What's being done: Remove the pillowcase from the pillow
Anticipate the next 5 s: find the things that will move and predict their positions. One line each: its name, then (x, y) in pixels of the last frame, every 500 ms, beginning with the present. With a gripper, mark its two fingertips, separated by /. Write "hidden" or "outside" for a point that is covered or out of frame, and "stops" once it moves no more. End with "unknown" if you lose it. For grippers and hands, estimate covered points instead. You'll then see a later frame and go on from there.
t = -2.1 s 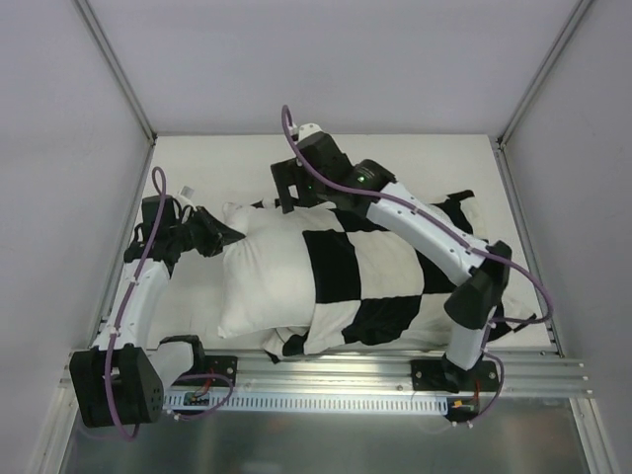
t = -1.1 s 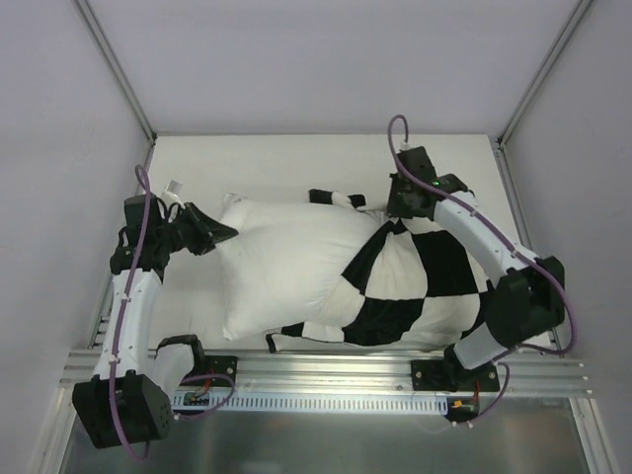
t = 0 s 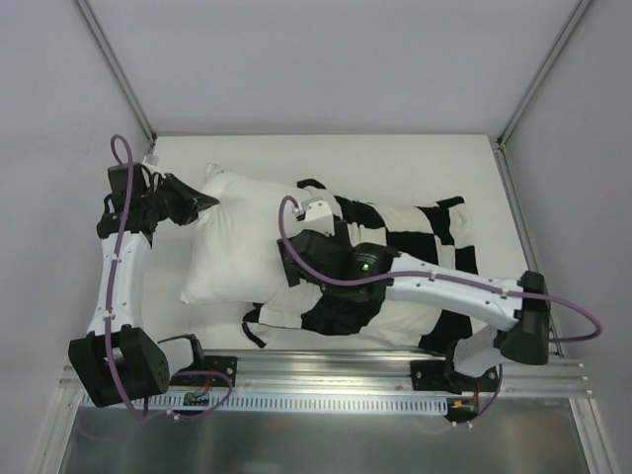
white pillow: (310, 253) (311, 251) (314, 245) (325, 247) (327, 244) (330, 239) (307, 226) (293, 215) (294, 205) (286, 236) (279, 247)
black and white checkered pillowcase: (375, 272) (382, 272) (398, 268) (403, 261) (403, 253) (405, 247) (392, 258) (389, 262) (395, 252) (359, 265) (343, 268)
robot's left gripper: (215, 201)/(216, 199) (211, 197)/(212, 196) (214, 192)/(214, 190) (195, 193)/(226, 178) (198, 286)/(228, 264) (256, 276)/(257, 276) (198, 227)/(198, 226) (180, 193)/(181, 192) (175, 177)/(176, 176) (179, 211)/(179, 210) (170, 205)/(170, 204)
robot's right gripper: (292, 264)/(329, 252) (346, 270)/(350, 269) (399, 264)/(399, 264) (391, 252)/(392, 252) (388, 250)/(389, 250) (386, 246)/(386, 246) (399, 248)/(400, 248) (416, 221)/(416, 221) (435, 200)/(439, 200) (390, 262)/(425, 256) (379, 335)/(411, 322)

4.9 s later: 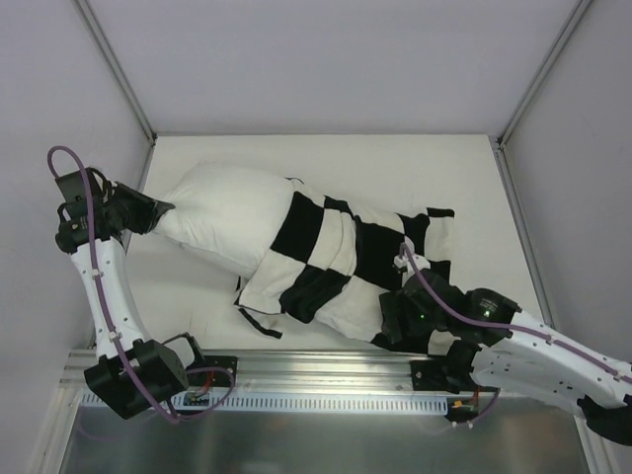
white pillow: (279, 247) (279, 247) (296, 246) (297, 220) (292, 208) (305, 211) (296, 211) (277, 206) (275, 205) (277, 207) (280, 236)
black and white checkered pillowcase: (343, 269) (345, 267) (369, 267) (352, 227) (345, 214) (376, 221) (366, 213) (340, 197) (337, 196) (336, 196) (345, 229)
robot's left gripper: (170, 206)/(171, 205) (169, 205)/(170, 204) (157, 180)/(158, 179) (174, 188)/(175, 186) (175, 190)/(175, 189) (148, 183)/(149, 183) (172, 179)/(173, 178) (157, 193)/(178, 165) (185, 193)/(218, 177) (229, 207)/(230, 206) (194, 211)/(195, 211)
robot's right gripper: (383, 329)/(416, 316) (377, 335)/(386, 331) (476, 259)/(477, 259) (464, 224)/(466, 224) (443, 198)/(444, 198) (492, 209)/(493, 209) (420, 171)/(421, 170) (396, 149)/(431, 150) (378, 203)/(409, 203) (391, 209)/(391, 209) (457, 223)/(457, 223)

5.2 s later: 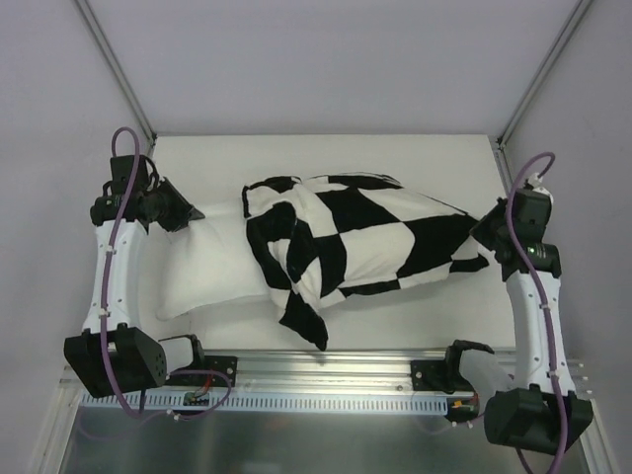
white pillow: (281, 247) (276, 246) (256, 244) (251, 243) (252, 241) (252, 230) (243, 228) (229, 235) (232, 237) (227, 241) (211, 244)
black and white checkered pillowcase: (349, 242) (358, 244) (352, 251) (351, 253) (351, 252) (362, 244) (366, 243) (361, 251) (359, 250) (377, 246) (412, 238)
robot's left gripper: (199, 215)/(199, 214) (193, 207)/(194, 206) (179, 204)/(180, 204) (181, 200)/(182, 199) (180, 200)/(181, 199) (155, 203)/(156, 202) (163, 188)/(164, 187) (159, 203)/(187, 178) (202, 255)/(235, 242) (216, 237)/(217, 237) (166, 209)/(166, 208)
robot's right gripper: (477, 227)/(477, 227) (494, 273)/(494, 273) (430, 225)/(460, 237) (362, 177)/(393, 183) (365, 195)/(365, 195) (435, 182)/(435, 182) (480, 177)/(484, 181) (389, 242)/(421, 247) (348, 305)/(378, 290) (371, 285)/(371, 285) (502, 208)/(503, 208)

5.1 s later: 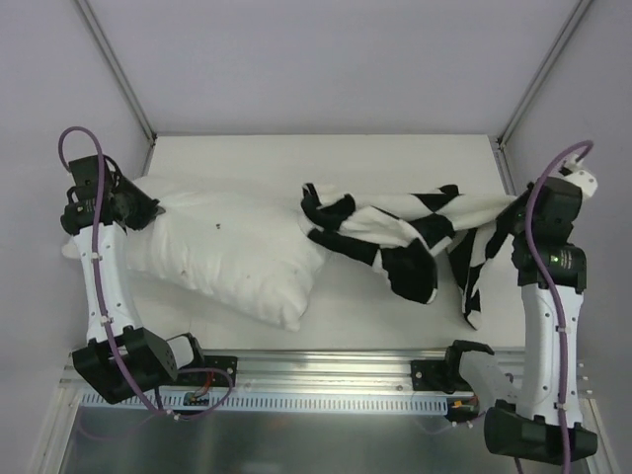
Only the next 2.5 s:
white pillow: (208, 244) (208, 241) (199, 223) (194, 223) (197, 252) (197, 252)
black and white checkered pillowcase: (417, 237) (461, 269) (456, 250) (435, 222) (423, 219) (423, 219)
robot's left gripper: (162, 209)/(163, 208) (159, 195)/(160, 194) (198, 166)/(198, 166) (165, 187)/(186, 156) (204, 192)/(234, 176) (225, 225)/(257, 222)
robot's right gripper: (511, 209)/(512, 209) (520, 216)/(521, 217) (488, 174)/(488, 175) (451, 121)/(480, 137) (434, 190)/(468, 202) (448, 232)/(487, 241)

